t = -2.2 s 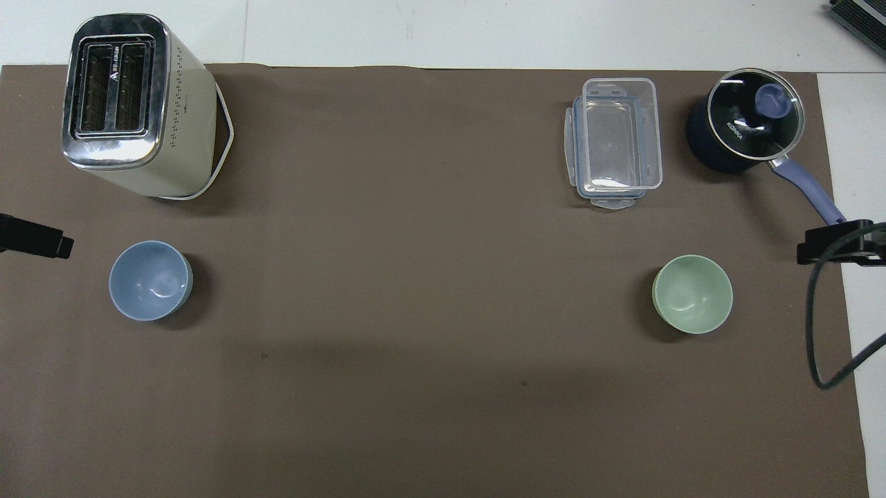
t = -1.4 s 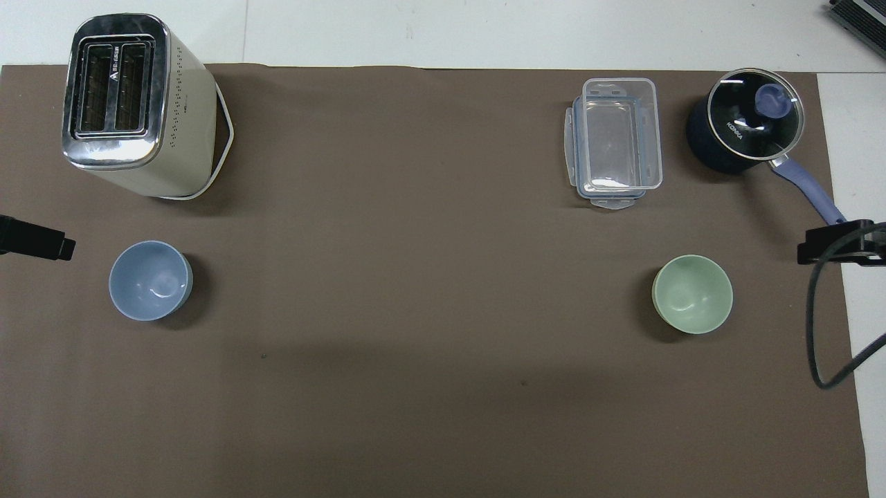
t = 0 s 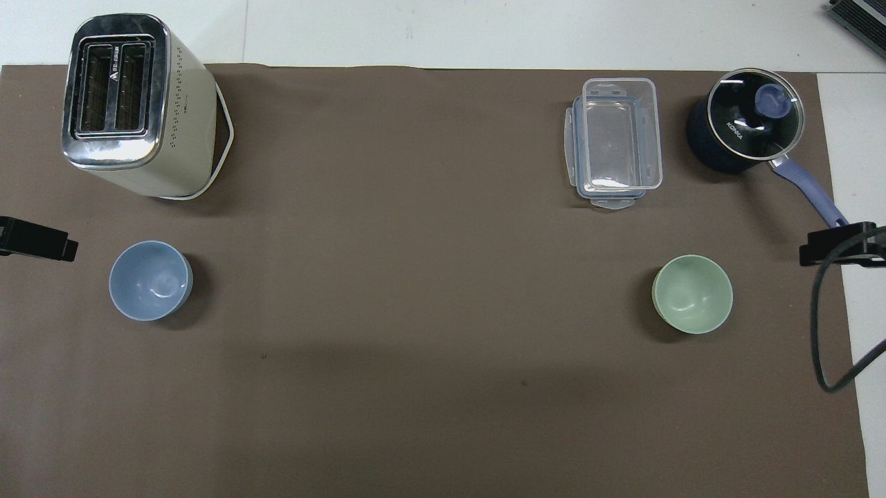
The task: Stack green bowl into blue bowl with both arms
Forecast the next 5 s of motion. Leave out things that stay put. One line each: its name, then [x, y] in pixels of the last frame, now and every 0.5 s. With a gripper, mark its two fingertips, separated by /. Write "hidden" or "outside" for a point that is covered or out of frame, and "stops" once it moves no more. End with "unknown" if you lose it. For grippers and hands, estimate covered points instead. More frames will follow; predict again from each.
blue bowl: [150, 281] [150, 281] [150, 281] [150, 281] [150, 281] [150, 281] [150, 284] [151, 290] [200, 283] [337, 300] [416, 316]
robot's left gripper: [65, 249]/outside [67, 255]/outside [68, 256]/outside [68, 258]/outside [54, 266]/outside [96, 278]/[47, 275] [126, 285]/[95, 283] [114, 288]/[112, 288] [165, 280]/[163, 280] [305, 303]/[303, 303] [383, 318]/[381, 318]
robot's right gripper: outside/[808, 255] outside/[808, 255] outside/[808, 255] outside/[808, 256] outside/[808, 256] outside/[808, 257] outside/[808, 257] outside/[808, 257] outside/[808, 256] [868, 255]/[793, 252] [803, 254]/[742, 256]

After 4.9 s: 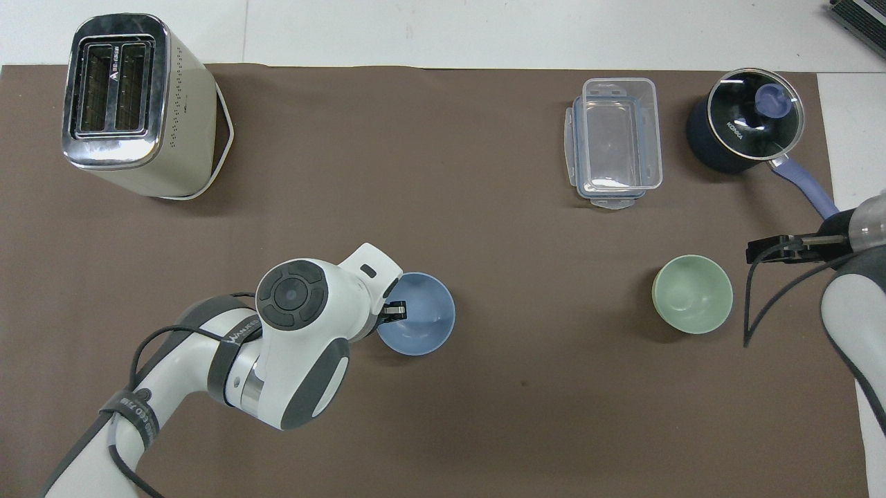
green bowl: [692, 295] [692, 295] [692, 295] [691, 292] [684, 273] [657, 257] [576, 254] [473, 276] [420, 301] [421, 324] [416, 325]
robot's left gripper: [378, 315]/[376, 315] [394, 328]/[381, 329] [398, 306]/[345, 310] [284, 255]/[220, 256] [139, 228]/[59, 225] [74, 212]/outside [71, 228]/outside stops
robot's right gripper: [815, 254]/[753, 255] [750, 262]/[700, 266] [745, 272]/[698, 277] [728, 273]/[704, 276] [721, 266]/[718, 266] [691, 241]/[688, 242] [617, 240]/[613, 241] [510, 268]/[507, 269] [454, 297]/[451, 297] [461, 316]/[458, 316] [456, 316]/[454, 316]

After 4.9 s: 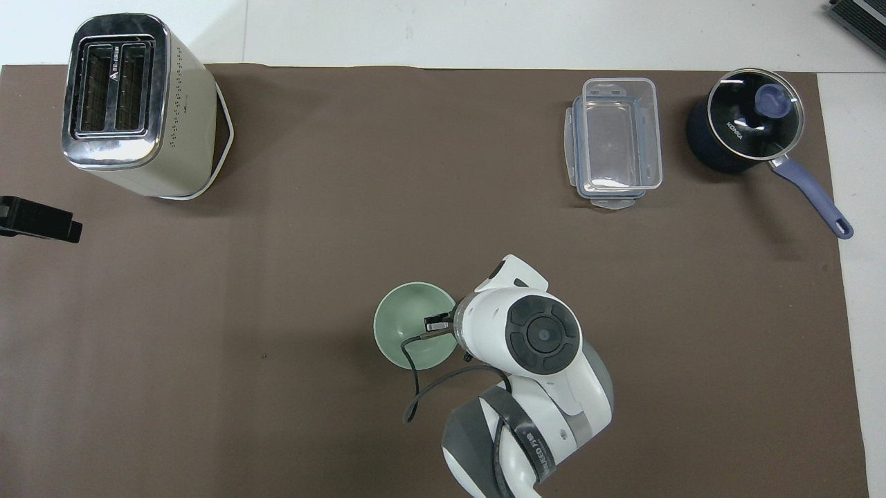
robot's right gripper: [457, 316]/[454, 317] [454, 314]/[451, 315] [455, 317]/[453, 317] [459, 315]/[449, 317] [486, 291]/[436, 297] [577, 242]/[515, 244] [656, 224]/[584, 219] [757, 217]/[678, 202] [877, 219]/[789, 207] outside/[816, 225] outside/[813, 248]

